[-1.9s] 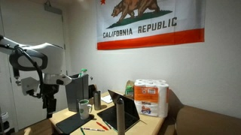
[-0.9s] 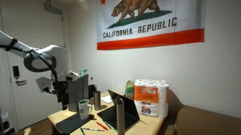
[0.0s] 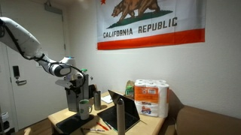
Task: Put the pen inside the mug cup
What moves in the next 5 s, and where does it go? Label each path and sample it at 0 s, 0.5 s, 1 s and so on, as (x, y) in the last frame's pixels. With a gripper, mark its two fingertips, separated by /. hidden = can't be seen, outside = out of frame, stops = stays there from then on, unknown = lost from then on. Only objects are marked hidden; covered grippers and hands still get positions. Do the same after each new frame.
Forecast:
gripper: (77, 97)/(69, 95) (82, 98)/(74, 98) (85, 101)/(76, 102) (87, 99)/(78, 100) (85, 97)/(76, 98) (79, 106)/(69, 107) (76, 108)/(67, 110) (85, 106)/(76, 107) (89, 104)/(81, 106) (88, 104)/(80, 106) (90, 101)/(82, 103)

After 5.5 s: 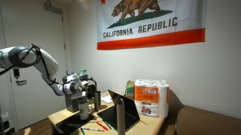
gripper: (92, 99)/(84, 101) (93, 99)/(86, 101) (94, 100)/(87, 102) (93, 104)/(85, 105) (91, 106)/(83, 108) (90, 109)/(82, 110) (89, 110)/(83, 111) (87, 111)/(86, 111) (85, 110)/(84, 110) (87, 108)/(86, 108) (94, 102)/(93, 103)

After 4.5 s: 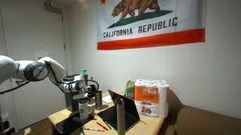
dark pen: hidden hidden (92, 96) (87, 92) (80, 87) (74, 92) (72, 97) (75, 100) (80, 103) (81, 99) (79, 98)
gripper: (87, 107)/(86, 108) (94, 102)/(93, 102) (93, 95)/(92, 95) (88, 90)/(87, 90) (79, 87)/(78, 87) (71, 93)/(70, 93) (69, 96)/(69, 96) (72, 99)/(71, 99) (76, 101)/(75, 101) (78, 99)/(77, 99) (78, 98)/(77, 98)

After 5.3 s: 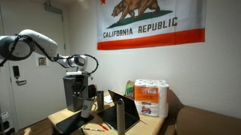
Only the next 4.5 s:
dark pen: (79, 97) (79, 95) (78, 97) (78, 100) (78, 103) (79, 105) (80, 105) hidden hidden hidden
white mug with green logo: (87, 108) (85, 110) stops
gripper: (77, 97)/(76, 97) (78, 95)/(77, 95) (77, 96)/(76, 96) (76, 100)/(75, 100) (75, 104)/(74, 104) (76, 106)/(75, 106) (79, 105)/(76, 105) (83, 103)/(75, 103) (85, 99)/(76, 99) (83, 95)/(75, 94)

